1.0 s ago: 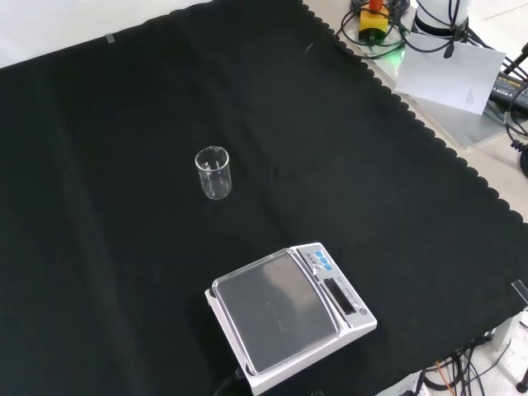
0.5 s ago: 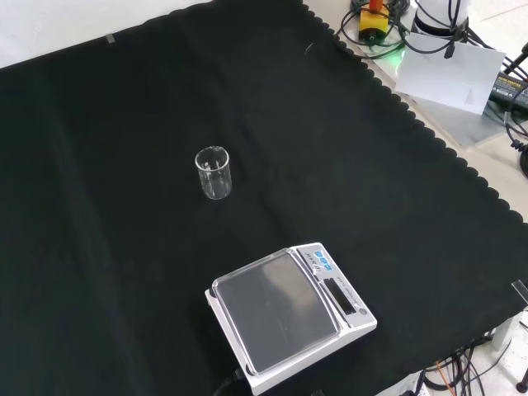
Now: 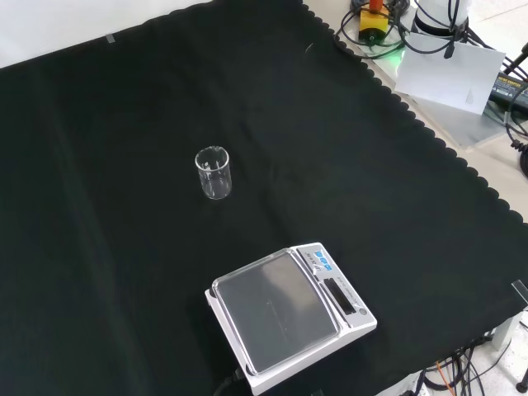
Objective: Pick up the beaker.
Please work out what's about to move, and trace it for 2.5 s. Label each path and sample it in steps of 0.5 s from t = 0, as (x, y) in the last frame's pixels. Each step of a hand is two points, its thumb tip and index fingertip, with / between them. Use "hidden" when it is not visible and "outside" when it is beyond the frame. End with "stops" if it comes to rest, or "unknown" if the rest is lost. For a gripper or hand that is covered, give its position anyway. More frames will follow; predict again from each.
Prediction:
white five-fingered robot hand: outside (286, 21)/(206, 0) (273, 85)/(193, 67) (263, 123)/(184, 112) (248, 154)/(171, 149) (234, 169)/(159, 166)

